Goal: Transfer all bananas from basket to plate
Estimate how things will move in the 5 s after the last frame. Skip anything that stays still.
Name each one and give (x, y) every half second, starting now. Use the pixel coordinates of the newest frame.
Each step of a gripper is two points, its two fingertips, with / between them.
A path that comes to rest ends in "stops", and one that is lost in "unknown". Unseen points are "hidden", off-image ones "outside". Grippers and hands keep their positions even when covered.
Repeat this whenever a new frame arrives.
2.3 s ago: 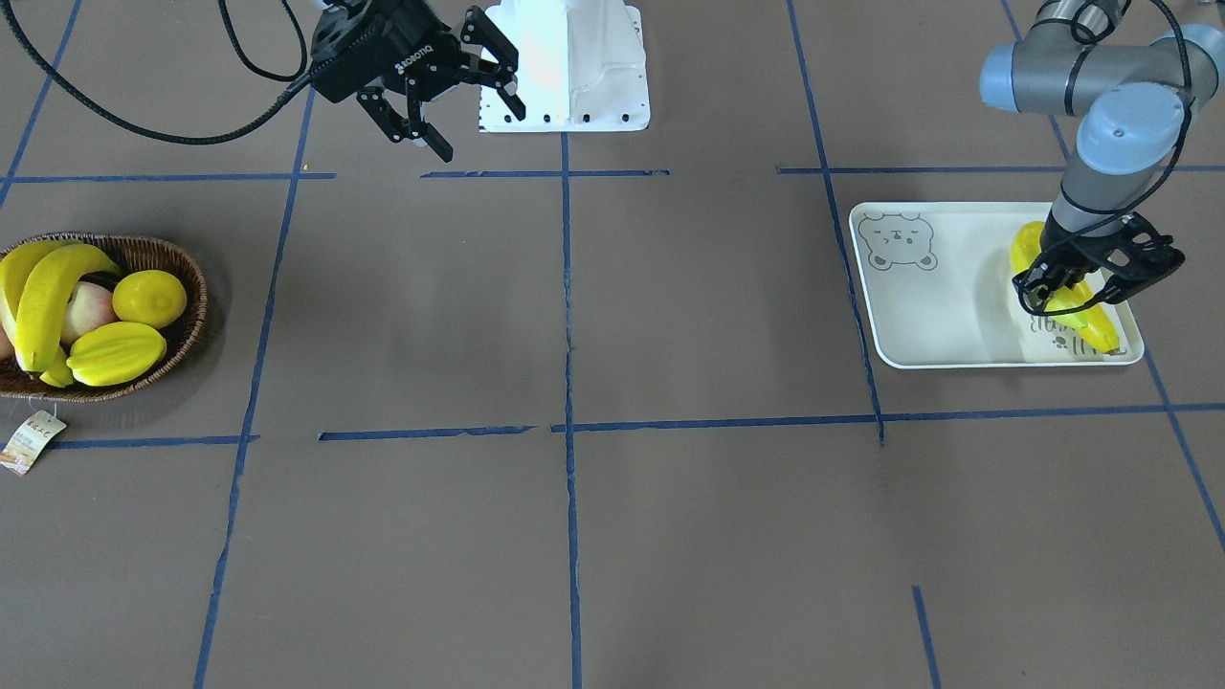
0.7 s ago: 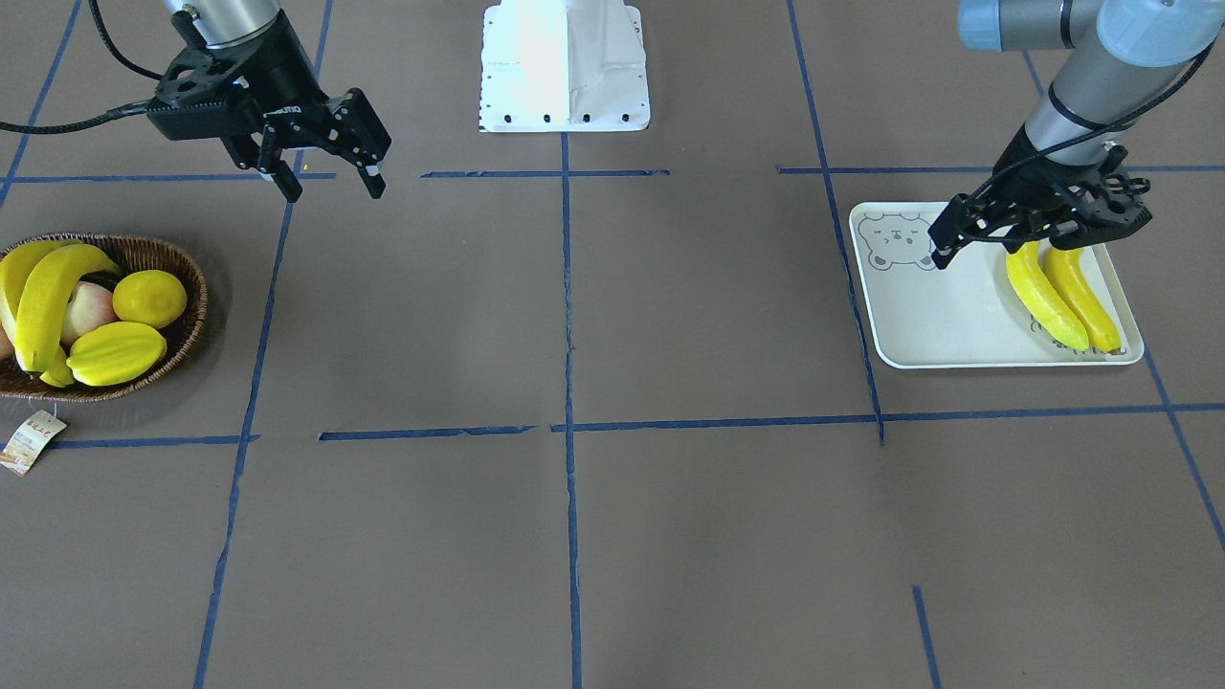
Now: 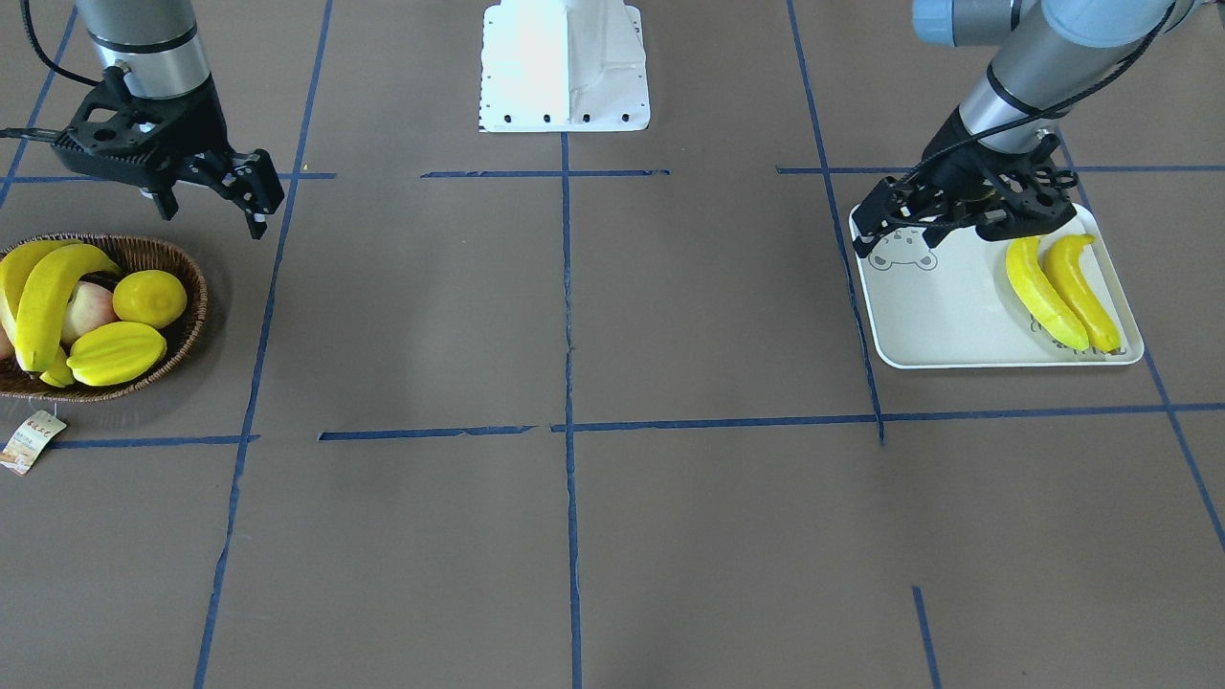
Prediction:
yellow banana: (50, 300) (50, 300) (50, 300) (50, 300) (49, 301) (44, 302) (38, 303) (33, 304) (87, 275) (143, 243) (294, 222)
robot's left gripper: (923, 242)/(859, 250) (875, 233)/(812, 240) (871, 233)/(808, 241) (867, 231)/(804, 239) (865, 230)/(802, 237) (865, 230)/(802, 237) (865, 230)/(803, 237) (865, 230)/(803, 237) (865, 230)/(802, 237) (854, 229)/(791, 235) (812, 228)/(750, 230)
robot's right gripper: (255, 235)/(173, 218) (168, 246)/(80, 228) (138, 266)/(53, 253) (123, 284)/(41, 269) (111, 280)/(29, 264) (104, 276)/(24, 260) (92, 279)/(44, 269) (73, 277)/(38, 269) (30, 222)/outside (144, 198)/(108, 201) (352, 185)/(318, 195)

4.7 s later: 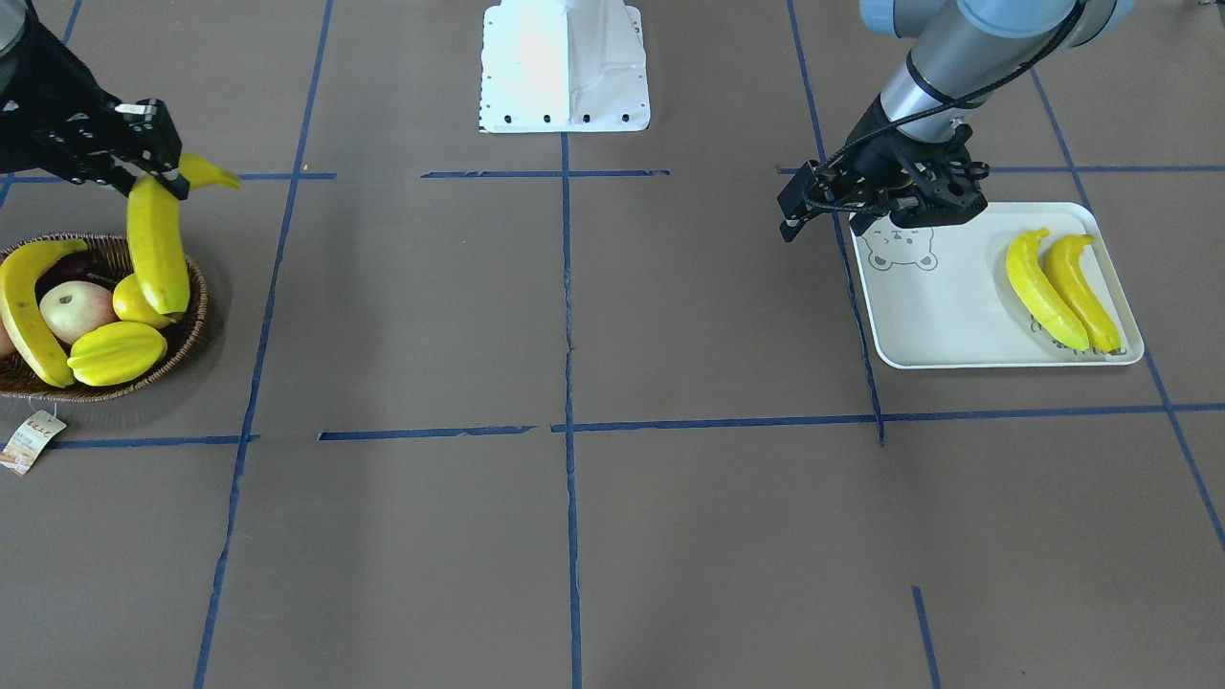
yellow banana: (161, 234) (353, 217) (496, 199) (529, 182) (544, 173) (553, 168) (558, 168) (572, 180) (601, 196) (733, 219) (864, 242)
robot's left gripper: (850, 230)/(787, 234) (782, 228)/(722, 228) (697, 215)/(645, 206) (621, 192)/(567, 173) (591, 192)/(534, 170) (573, 190)/(517, 169) (549, 185)/(526, 176) (549, 184)/(529, 176) (587, 214)/(567, 211) (702, 229)/(681, 231) (855, 260)/(833, 264)
robot's right gripper: (196, 193)/(161, 199) (415, 183)/(383, 193) (520, 162)/(489, 175) (543, 145)/(513, 159) (554, 134)/(525, 148) (563, 127)/(533, 142) (562, 127)/(533, 142) (575, 110)/(512, 143) (567, 92)/(498, 131) (532, 105)/(463, 140) (508, 126)/(438, 156)

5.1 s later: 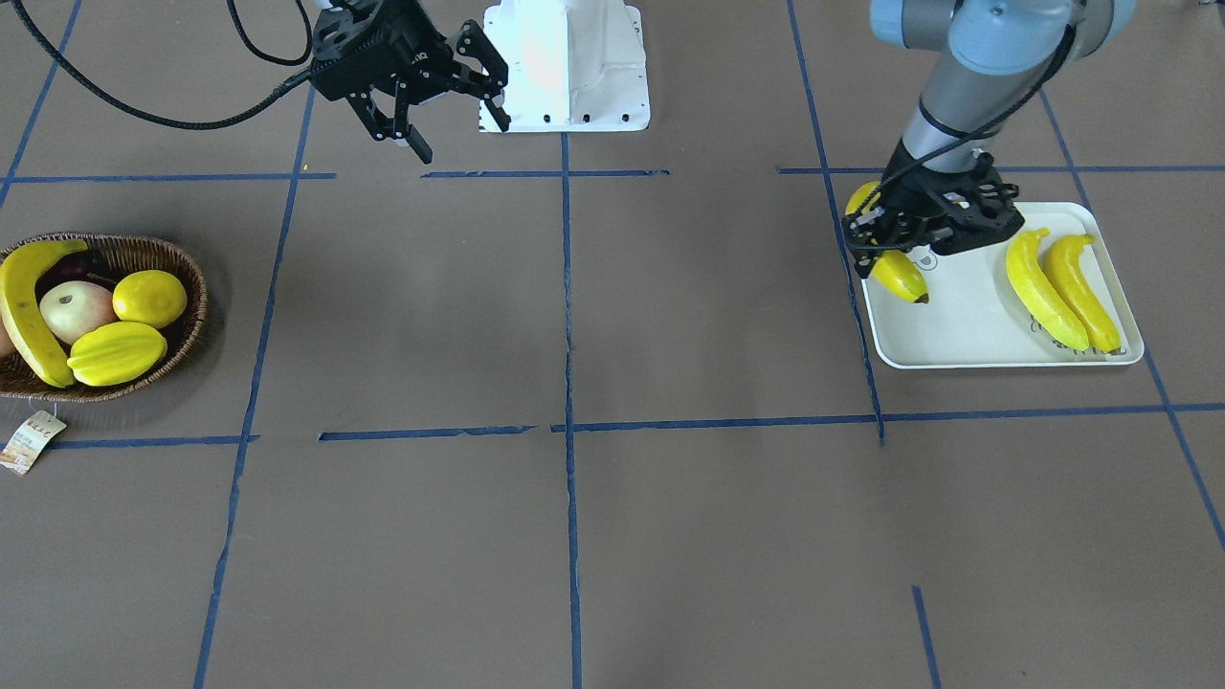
yellow banana: (884, 245) (947, 259) (978, 270) (988, 280) (998, 290) stops
robot's left gripper: (877, 265)/(856, 270) (958, 284)/(938, 293) (989, 293)/(969, 303) (1005, 297)/(985, 309) (1025, 287)/(969, 318) (985, 291)/(924, 314) (925, 290)/(863, 309) (879, 286)/(816, 302) (867, 282)/(804, 298) (857, 274)/(794, 289) (854, 272)/(791, 287)
robot's right gripper: (506, 129)/(435, 158) (500, 135)/(429, 164) (500, 134)/(430, 163) (501, 132)/(431, 162) (492, 139)/(421, 167) (425, 183)/(350, 198) (286, 214)/(205, 221) (161, 224)/(84, 229) (82, 261)/(18, 265) (28, 276)/outside (28, 280)/outside

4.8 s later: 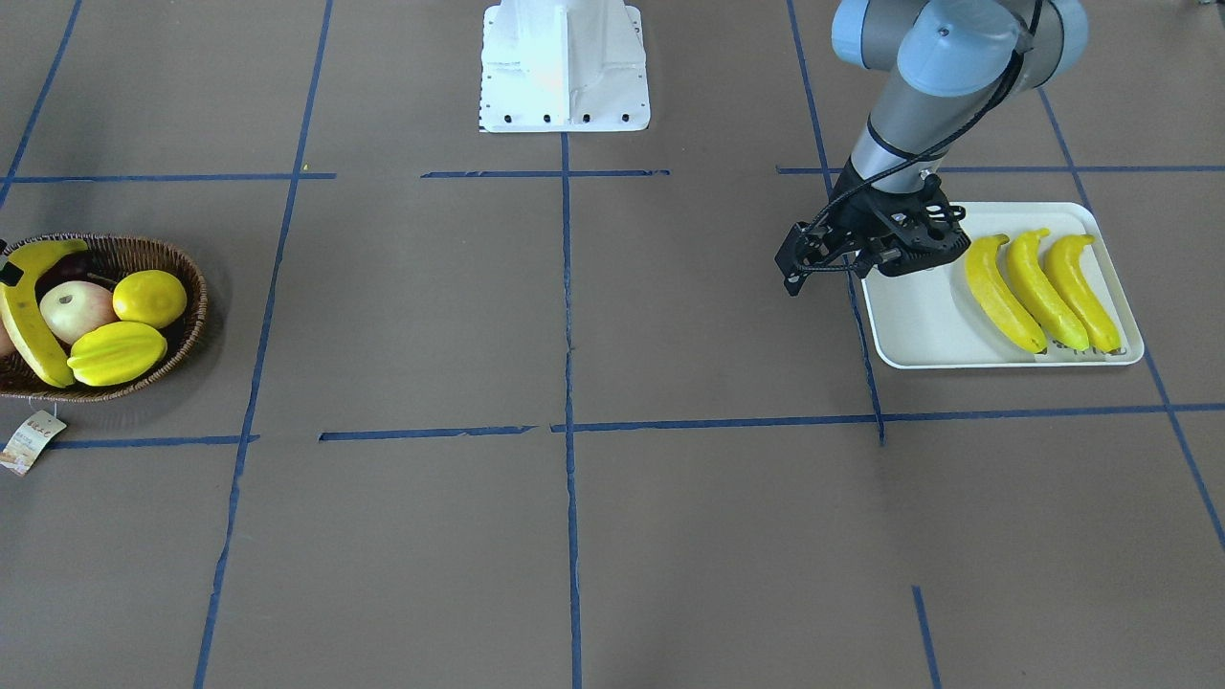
yellow banana: (29, 308) (29, 308) (27, 305) (22, 295) (18, 285) (71, 284) (186, 293) (301, 302) (419, 286) (516, 242) (534, 236)
robot's left gripper: (855, 273)/(792, 288) (853, 272)/(790, 287) (853, 272)/(791, 287) (853, 273)/(791, 288) (853, 273)/(791, 289) (853, 273)/(791, 289) (834, 271)/(771, 284) (775, 268)/(715, 273) (700, 255)/(651, 256) (644, 255)/(592, 255) (614, 243)/(561, 244)
robot's right gripper: (22, 280)/outside (48, 278)/outside (56, 278)/outside (50, 280)/(19, 281) (45, 261)/(17, 263) (7, 240)/outside (68, 261)/(36, 272) (261, 286)/(228, 299) (438, 241)/(401, 250) (522, 199)/(486, 208) (549, 187)/(513, 195)

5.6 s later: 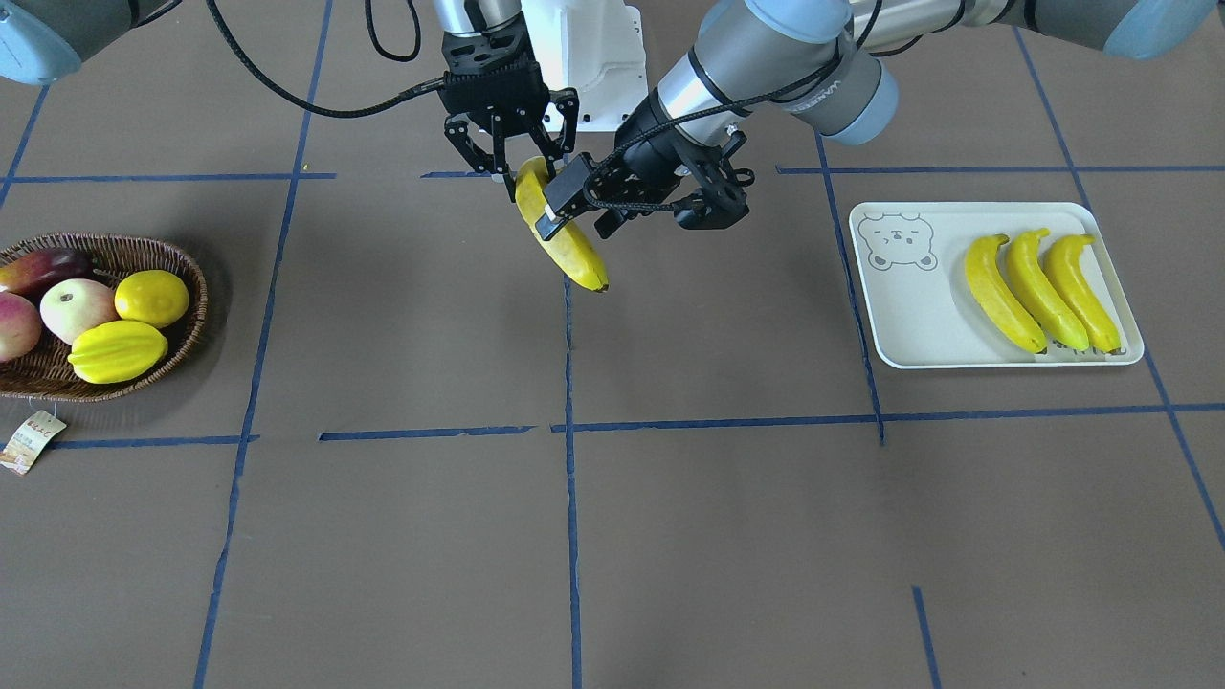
yellow banana: (557, 228) (560, 230) (563, 232) (598, 241) (670, 258) (743, 274) (840, 280) (918, 284) (924, 289) (931, 294) (936, 299)
robot's left gripper: (597, 232)/(543, 233) (579, 237)/(525, 238) (562, 246)/(540, 247) (565, 250)/(545, 251) (617, 278)/(598, 282) (738, 291)/(718, 298) (859, 294)/(838, 301) (924, 298)/(903, 307) (941, 301)/(921, 310) (964, 292)/(913, 316) (1025, 301)/(958, 322)
robot's right gripper: (556, 190)/(520, 198) (561, 192)/(525, 200) (561, 188)/(525, 197) (574, 171)/(508, 188) (564, 149)/(488, 171) (545, 144)/(468, 166) (538, 149)/(461, 170) (537, 152)/(461, 173) (536, 153)/(460, 173) (534, 155)/(457, 175) (481, 182)/(400, 198)

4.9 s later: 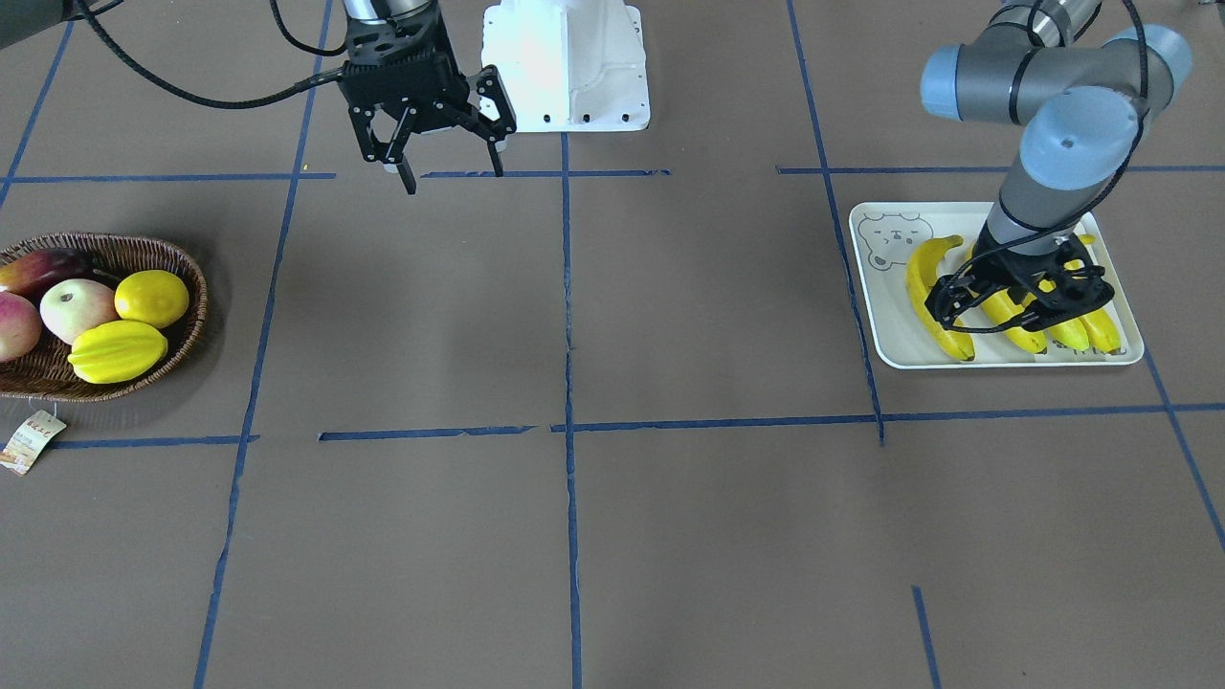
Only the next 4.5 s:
robot's left gripper: (1010, 298)/(945, 321) (1144, 306)/(1064, 318) outside/(1186, 289) outside outside outside stops
robot's right gripper: (494, 176)/(415, 192) (352, 230)/(264, 243) (160, 267)/(62, 286) (21, 291)/outside outside outside outside outside outside outside

